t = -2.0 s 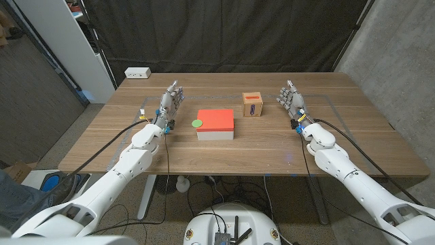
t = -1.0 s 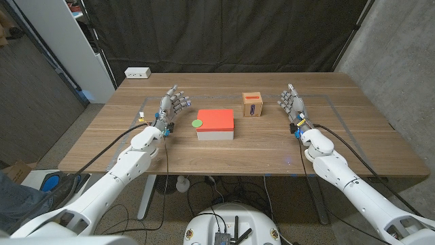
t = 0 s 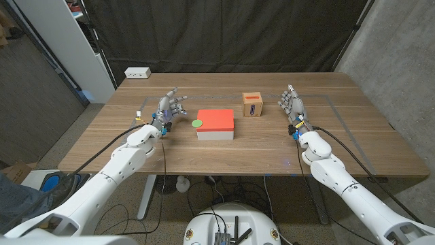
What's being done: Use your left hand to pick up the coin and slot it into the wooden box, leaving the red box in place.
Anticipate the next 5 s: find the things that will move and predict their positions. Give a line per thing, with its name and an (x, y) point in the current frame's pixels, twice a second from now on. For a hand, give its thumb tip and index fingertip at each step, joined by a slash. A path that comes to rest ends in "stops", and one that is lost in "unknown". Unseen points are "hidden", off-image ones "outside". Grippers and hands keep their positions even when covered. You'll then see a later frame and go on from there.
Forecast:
left robot hand: (177, 88)/(187, 97) (178, 93)/(186, 99) (180, 100)/(184, 102) (180, 105)/(184, 106) (180, 104)/(184, 108) (179, 108)/(184, 111) (178, 111)/(183, 114) (178, 116)/(182, 119) (179, 120)/(185, 125) (181, 122)/(185, 127) (185, 122)/(188, 127)
right robot hand: (290, 85)/(284, 92) (290, 86)/(285, 92) (290, 86)/(285, 93) (288, 88)/(284, 94) (287, 89)/(283, 95) (289, 90)/(284, 96) (290, 91)/(285, 97) (292, 91)/(287, 97) (296, 90)/(291, 96) (299, 91)/(293, 97) (302, 92)/(295, 98)

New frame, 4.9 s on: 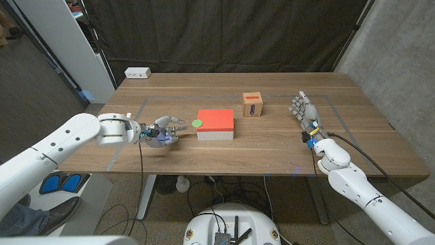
left robot hand: (184, 122)/(187, 127) (188, 122)/(191, 127) (190, 121)/(193, 126) (192, 121)/(194, 126) (193, 122)/(195, 126) (194, 122)/(196, 127) (195, 122)/(196, 127) (197, 124)/(198, 127) (197, 124)/(197, 126) (195, 121)/(195, 122) (193, 117)/(193, 118)
right robot hand: (301, 92)/(294, 98) (303, 92)/(297, 98) (304, 93)/(298, 99) (304, 93)/(298, 100) (304, 94)/(298, 100) (305, 95)/(299, 101) (306, 96)/(300, 103) stops

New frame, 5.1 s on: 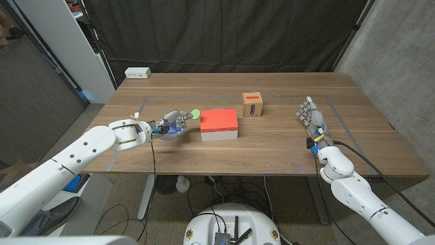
green coin: (195, 114) (196, 107) (198, 101) (205, 93) (211, 88) (219, 83) (226, 80) (233, 78) (240, 77) (244, 78) (247, 82)
left robot hand: (192, 116)/(192, 117) (193, 109)/(192, 110) (196, 102)/(194, 103) (202, 94)/(200, 94) (209, 88)/(207, 88) (215, 82)/(214, 83) (223, 78)/(222, 80) (231, 76)/(229, 78) (239, 74)/(237, 75) (243, 76)/(241, 76) (247, 79)/(244, 80)
right robot hand: (309, 97)/(303, 103) (311, 96)/(305, 102) (313, 95)/(307, 101) (317, 96)/(311, 102) (321, 96)/(313, 102) (323, 96)/(315, 103) (324, 97)/(316, 103) stops

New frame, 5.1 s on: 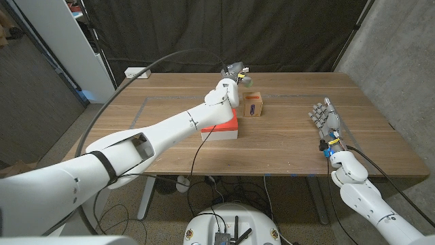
left robot hand: (247, 80)/(245, 80) (251, 82)/(249, 82) (252, 85)/(249, 84) (253, 88)/(250, 86) (252, 90)/(250, 88) (252, 91)/(249, 89) (252, 92)/(249, 90) stops

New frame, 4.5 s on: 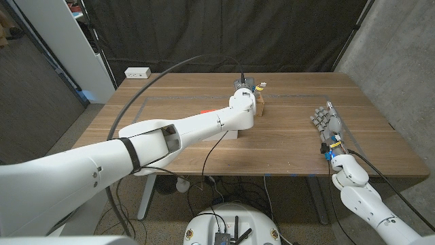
left robot hand: (253, 95)/(250, 93) (253, 95)/(250, 93) (254, 95)/(251, 93) (254, 95)/(251, 93) (258, 94)/(251, 90) (255, 88)/(249, 82) (247, 84)/(241, 77) (237, 83)/(232, 76) (226, 87)/(220, 79) (217, 89)/(207, 80) (199, 88)/(194, 82)
right robot hand: (329, 102)/(320, 108) (329, 102)/(320, 108) (328, 103)/(320, 108) (328, 103)/(320, 108) (329, 101)/(320, 107) (328, 100)/(319, 105) (325, 99)/(317, 103) (318, 97)/(311, 102) (309, 95)/(302, 99) (305, 93)/(298, 97) (302, 94)/(295, 96)

